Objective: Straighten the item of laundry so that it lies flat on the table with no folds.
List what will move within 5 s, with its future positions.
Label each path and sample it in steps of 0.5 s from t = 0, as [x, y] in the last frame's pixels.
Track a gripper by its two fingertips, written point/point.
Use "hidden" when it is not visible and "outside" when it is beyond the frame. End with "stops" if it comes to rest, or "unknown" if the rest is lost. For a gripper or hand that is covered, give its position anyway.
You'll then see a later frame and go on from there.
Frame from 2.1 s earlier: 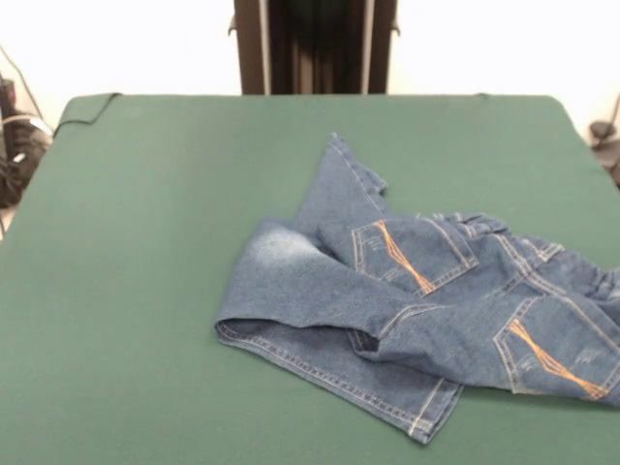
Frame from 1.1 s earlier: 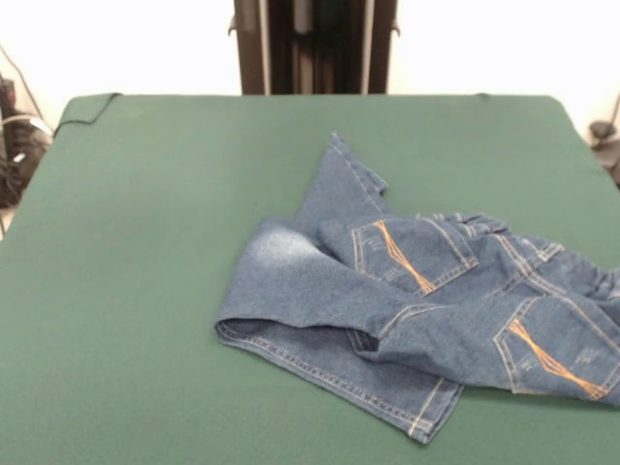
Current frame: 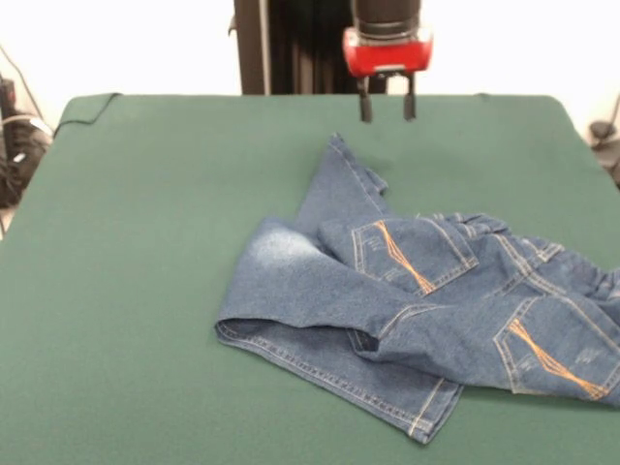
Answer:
red two-finger gripper: [367, 121]/[410, 119] [370, 108]/[414, 111] [328, 87]/[373, 97] [278, 80]/[326, 95] [249, 109]/[297, 125] [238, 154]/[284, 167] [270, 183]/[316, 191] [305, 177]/[356, 183] [349, 168]/[402, 172] [361, 166]/[414, 172] [359, 161]/[408, 169]

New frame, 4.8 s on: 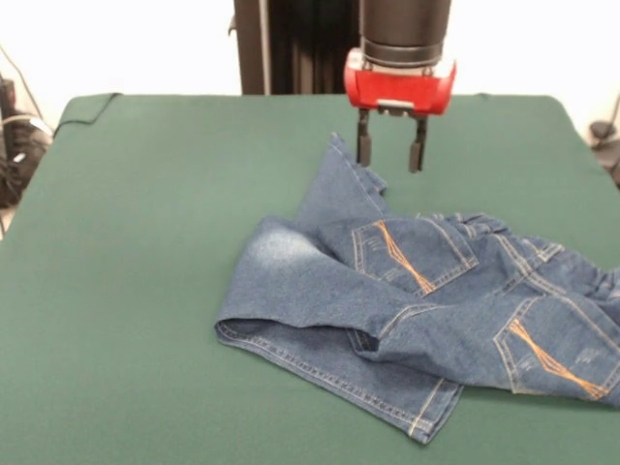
red two-finger gripper: [363, 166]/[415, 172] [355, 156]/[402, 166] [323, 139]/[371, 152] [290, 126]/[336, 141] [292, 143]/[335, 156] [322, 145]/[362, 155] [344, 144]/[384, 153] [362, 148]/[403, 158] [346, 144]/[385, 156] [315, 136]/[354, 153] [273, 128]/[314, 149]

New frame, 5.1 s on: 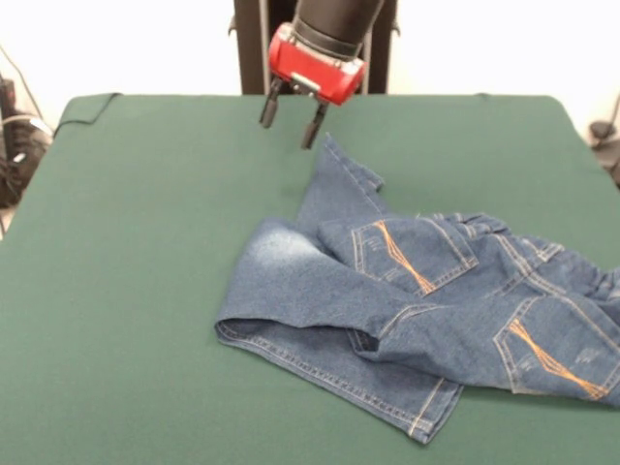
red two-finger gripper: [265, 127]/[306, 148] [258, 137]/[300, 156] [251, 159]/[293, 175] [272, 180]/[317, 191] [300, 185]/[346, 194] [318, 177]/[364, 186] [330, 175]/[376, 185] [349, 170]/[394, 180] [348, 152]/[392, 164] [322, 118]/[365, 134] [307, 108]/[349, 126]

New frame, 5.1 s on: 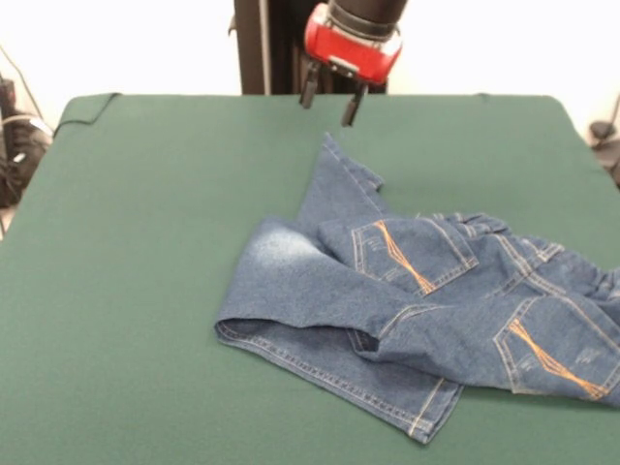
blue denim jeans: [418, 300] [418, 300] [418, 300] [418, 300] [418, 300] [418, 300] [419, 300] [374, 265] [300, 219] [276, 212] [270, 213]
red two-finger gripper: [304, 108]/[347, 126] [286, 137]/[325, 154] [299, 159]/[336, 175] [312, 163]/[349, 176] [313, 161]/[350, 174] [332, 158]/[344, 164] [343, 158]/[355, 163] [274, 88]/[283, 92] [187, 22]/[196, 25] [156, 14]/[167, 18] [149, 23]/[160, 28]

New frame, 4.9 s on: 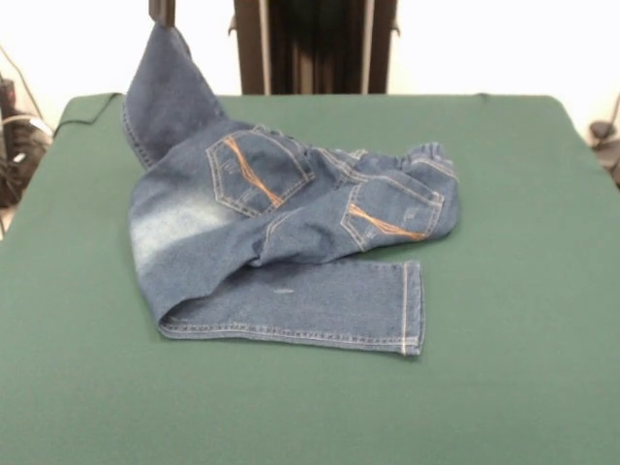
blue denim jeans: [271, 213] [266, 211] [232, 204] [234, 207] [236, 207] [230, 200] [210, 186] [207, 174] [198, 154] [207, 139] [232, 147]
red two-finger gripper: [156, 21]/[168, 26] [121, 29]/[132, 34] [61, 31]/[73, 36] [80, 36]/[93, 41] [105, 35]/[119, 40] [80, 19]/[93, 24] [56, 0]/[68, 3] outside outside outside outside

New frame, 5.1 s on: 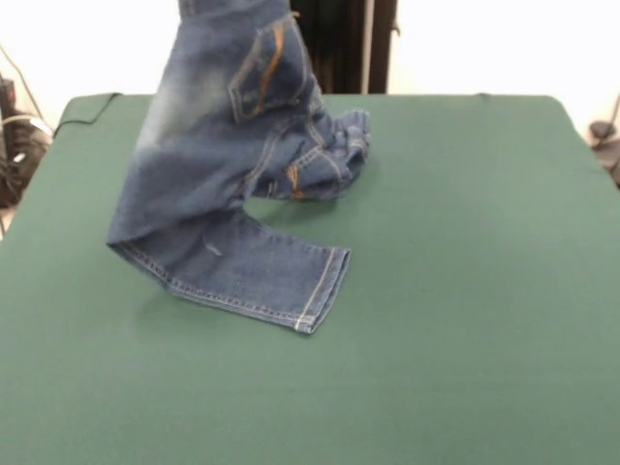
blue denim jeans: [237, 150] [263, 189] [295, 213] [300, 217] [304, 221] [282, 211] [234, 197] [217, 198] [210, 203] [207, 207] [207, 210]
red two-finger gripper: outside outside outside [338, 24]/[356, 33] [378, 55]/[394, 67] [347, 25]/[366, 37] outside outside outside outside outside

